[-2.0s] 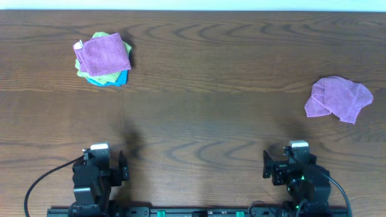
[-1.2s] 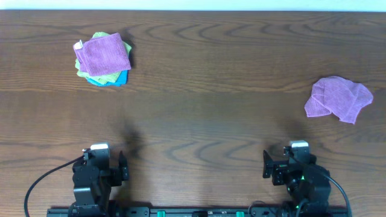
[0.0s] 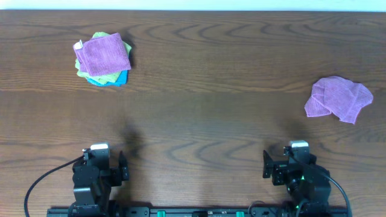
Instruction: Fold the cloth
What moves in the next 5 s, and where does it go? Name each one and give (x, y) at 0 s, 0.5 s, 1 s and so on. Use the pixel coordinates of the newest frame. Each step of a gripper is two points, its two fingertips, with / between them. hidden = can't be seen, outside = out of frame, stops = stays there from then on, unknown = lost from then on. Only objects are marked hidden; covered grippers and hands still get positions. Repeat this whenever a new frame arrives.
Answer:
robot's right gripper: (264, 152)/(295, 149) (264, 152)/(295, 149) (264, 152)/(295, 149) (272, 144)/(304, 145) (282, 129)/(314, 138) (306, 96)/(334, 115) (327, 85)/(355, 104) (337, 91)/(363, 108) (339, 97)/(359, 112) (338, 91)/(355, 104) (338, 100)/(338, 100)

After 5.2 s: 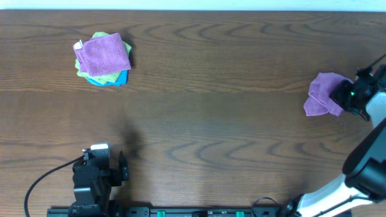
purple cloth: (331, 95) (288, 89) (214, 102) (202, 105) (224, 95) (224, 95) (224, 95) (224, 95) (222, 93) (220, 91) (219, 89)
robot's right gripper: (332, 92)/(332, 92) (274, 73)/(274, 73) (200, 99)/(200, 99) (207, 86)/(207, 86) (260, 72)/(277, 76) (227, 80)/(241, 83) (218, 83)/(229, 91) (215, 83)/(223, 91) (215, 77)/(215, 77) (202, 54)/(202, 54) (191, 49)/(203, 54)

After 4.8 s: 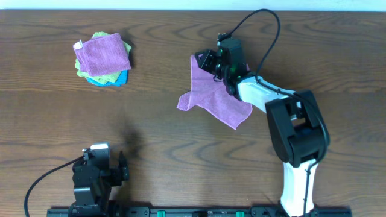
purple cloth: (219, 90) (218, 88) (218, 88) (218, 88) (218, 88) (225, 87) (239, 85) (240, 84) stops
robot's left gripper: (96, 153)/(126, 153) (96, 153)/(126, 153) (96, 153)/(126, 153) (96, 153)/(126, 153) (96, 153)/(126, 153) (96, 153)/(126, 153) (96, 153)/(126, 153) (96, 153)/(126, 153) (96, 153)/(126, 152) (101, 140)/(132, 140) (122, 98)/(147, 98)
robot's right gripper: (196, 54)/(201, 57) (194, 52)/(208, 54) (221, 69)/(237, 68) (223, 76)/(237, 75) (227, 75)/(233, 75) (245, 71)/(245, 71) (286, 58)/(305, 62) (264, 68)/(288, 71) (255, 93)/(279, 101) (250, 113)/(267, 125) (248, 109)/(260, 121)

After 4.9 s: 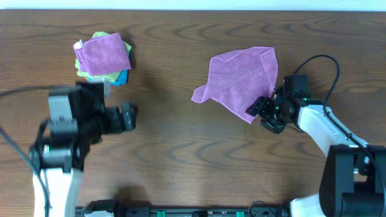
purple cloth: (241, 82) (241, 82) (241, 87) (242, 92) (242, 96) (242, 96) (242, 96) (243, 97) (243, 94) (239, 87) (234, 85)
robot's left gripper: (114, 107)/(141, 107) (145, 90)/(161, 86) (161, 96)/(177, 90) (162, 96)/(177, 87) (170, 101)/(187, 91) (183, 118)/(201, 108) (196, 119)/(213, 108) (205, 119)/(217, 111) (210, 117)/(211, 117) (192, 68)/(192, 68) (182, 50)/(182, 50)
robot's right gripper: (247, 111)/(261, 123) (249, 108)/(260, 119) (245, 108)/(251, 115) (255, 117)/(255, 117) (269, 126)/(269, 126) (270, 126)/(270, 126) (269, 126)/(269, 126) (268, 126)/(268, 126) (267, 126)/(267, 126) (264, 81)/(264, 81) (262, 42)/(262, 42)

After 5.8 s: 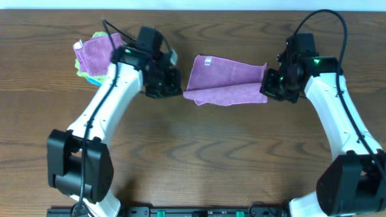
purple cloth: (227, 81) (227, 81) (227, 82) (227, 82) (228, 83) (230, 81) (230, 73) (225, 68) (221, 68) stops
robot's left gripper: (183, 94)/(186, 94) (177, 99)/(184, 97) (179, 95)/(192, 90) (185, 95)/(199, 90) (192, 96)/(204, 91) (207, 92)/(208, 92) (199, 63)/(200, 63) (186, 58)/(186, 58) (181, 67)/(190, 58) (181, 79)/(193, 66) (191, 85)/(202, 74)
robot's right gripper: (264, 92)/(264, 92) (265, 91)/(265, 91) (265, 92)/(265, 92) (265, 93)/(265, 93) (265, 93)/(265, 93) (265, 93)/(265, 93) (269, 63)/(269, 63) (261, 58)/(262, 58) (250, 49)/(263, 53) (246, 60)/(260, 64) (246, 60)/(259, 64)

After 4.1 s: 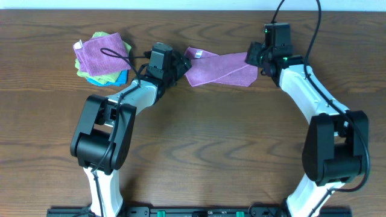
purple cloth: (221, 68) (221, 68) (221, 68) (221, 68) (219, 68) (219, 68) (219, 68) (218, 68) (218, 68) (217, 79) (216, 91)
robot's left gripper: (178, 72)/(191, 60) (184, 80)/(196, 68) (192, 85)/(203, 74) (200, 81)/(201, 81) (191, 75)/(192, 74) (193, 74)/(193, 73) (193, 75)/(193, 74) (193, 76)/(193, 75) (184, 70)/(184, 70) (179, 104)/(180, 103) (177, 115)/(177, 114)
robot's right gripper: (249, 51)/(263, 55) (246, 60)/(259, 64) (246, 60)/(259, 64) (246, 63)/(258, 66) (251, 61)/(265, 65) (251, 65)/(263, 71) (250, 61)/(260, 66) (254, 61)/(254, 61) (259, 64)/(259, 64) (252, 105)/(252, 105) (254, 127)/(254, 127)

